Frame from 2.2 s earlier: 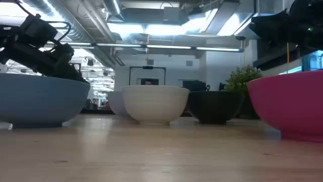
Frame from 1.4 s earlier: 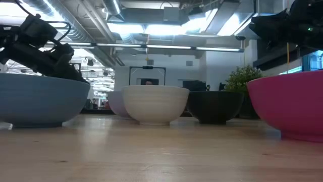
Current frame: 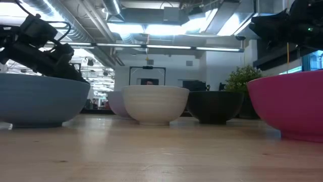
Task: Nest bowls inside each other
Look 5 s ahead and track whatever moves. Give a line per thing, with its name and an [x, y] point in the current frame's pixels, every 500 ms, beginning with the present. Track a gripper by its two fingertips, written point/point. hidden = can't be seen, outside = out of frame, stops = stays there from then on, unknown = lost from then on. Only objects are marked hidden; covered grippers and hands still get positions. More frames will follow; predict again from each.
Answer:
robot's left gripper: [88, 87]/[89, 86] [88, 86]/[89, 86] [88, 86]/[89, 86] [88, 86]/[89, 86] [88, 86]/[89, 86] [88, 86]/[89, 86] [87, 87]/[89, 85] [89, 83]/[90, 82] [95, 65]/[97, 62] [96, 62]/[98, 58] [105, 54]/[105, 49]
robot's right gripper: [250, 20]/[248, 26] [249, 23]/[247, 28] [244, 39]/[245, 44] [245, 47]/[248, 52] [237, 46]/[238, 48] [232, 41]/[232, 42] [229, 47]/[230, 50] [227, 51]/[229, 54] [226, 55]/[227, 57] [226, 55]/[227, 57] [228, 58]/[229, 60]

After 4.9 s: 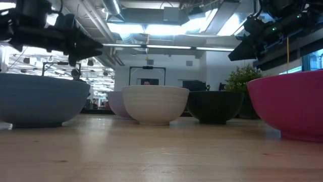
black bowl: [215, 107] [215, 107] [215, 107] [215, 107] [215, 107] [215, 107] [222, 104] [215, 92] [196, 61] [170, 65] [154, 73]
robot's left gripper: [103, 53]/[103, 47] [107, 70]/[109, 67] [106, 74]/[108, 70] [106, 74]/[108, 70] [106, 74]/[108, 70] [106, 74]/[108, 70] [106, 74]/[108, 70] [106, 74]/[108, 70] [106, 74]/[108, 70] [106, 74]/[108, 70] [104, 78]/[105, 74]
robot's right gripper: [228, 57]/[229, 60] [232, 62]/[232, 65] [221, 76]/[221, 80] [222, 91]/[223, 94] [224, 94]/[225, 96] [225, 97]/[226, 99] [225, 98]/[225, 98] [216, 84]/[216, 84] [194, 58]/[194, 58] [167, 69]/[167, 69] [155, 78]/[155, 78]

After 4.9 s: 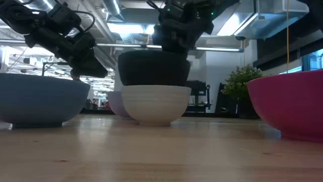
black bowl: [154, 71] [153, 78] [156, 97] stops
robot's right gripper: [156, 76]/[156, 76] [155, 77]/[156, 78] [150, 73]/[151, 75] [155, 74]/[156, 76] [152, 88]/[153, 89] [151, 89]/[152, 90] [149, 97]/[150, 98] [145, 90]/[146, 91] [149, 91]/[150, 92] [152, 94]/[153, 95] [151, 95]/[152, 96]

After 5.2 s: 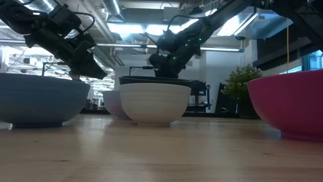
black bowl: [156, 97] [156, 97] [156, 97] [156, 97] [160, 97] [168, 97] [177, 97] [181, 98] stops
white bowl: [155, 104] [155, 104] [155, 104] [155, 104] [159, 104] [167, 104] [177, 104] [181, 104] stops
lavender bowl: [126, 105] [125, 105] [123, 104] [122, 104] [123, 100] [133, 87] [147, 67] [161, 46] [175, 24] [174, 49] [176, 57]
robot's right gripper: [149, 94]/[150, 95] [147, 93]/[148, 94] [146, 92]/[147, 93] [144, 93]/[146, 95] [141, 102]/[143, 104] [139, 96]/[139, 96] [150, 74]/[150, 74] [175, 49]/[175, 49] [176, 39]/[176, 39] [174, 59]/[174, 59] [174, 66]/[174, 66]

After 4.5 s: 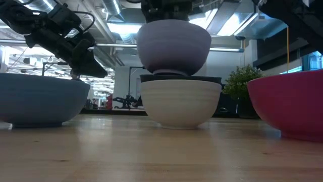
lavender bowl: [174, 49] [176, 57] [178, 65] [179, 73] [180, 79] [180, 83] stops
robot's right gripper: [174, 59]/[174, 59] [174, 66]/[174, 66] [178, 75]/[178, 75] [179, 79]/[179, 79] [181, 80]/[181, 81] [180, 78]/[181, 82] [197, 63]/[196, 67] [224, 47]/[222, 53] [277, 70]/[271, 77] [291, 79]/[285, 85] [298, 90]/[291, 95]

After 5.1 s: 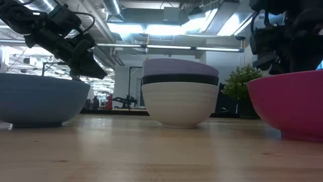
black bowl: [180, 96] [180, 96] [180, 96] [177, 94] [168, 94] [157, 94] [151, 94] [151, 94] [156, 93] [171, 90] [169, 91]
white bowl: [180, 104] [180, 104] [180, 104] [177, 103] [167, 103] [157, 103] [150, 103] [150, 103] [155, 103] [171, 102] [169, 102]
lavender bowl: [180, 83] [180, 83] [180, 83] [177, 82] [168, 82] [157, 83] [151, 83] [151, 83] [156, 81] [172, 78] [169, 79]
pink bowl: [308, 105] [313, 100] [278, 65] [226, 47] [197, 44] [176, 43] [160, 44] [155, 47] [158, 66] [173, 66] [171, 68]
robot's right gripper: [300, 92]/[293, 97] [297, 96]/[296, 96] [260, 69]/[260, 70] [213, 53]/[213, 53] [185, 44]/[185, 44] [169, 52]/[169, 52] [159, 49]/[159, 49] [155, 57]/[155, 57] [157, 74]/[157, 75] [170, 84]/[169, 84] [170, 82]/[170, 82]

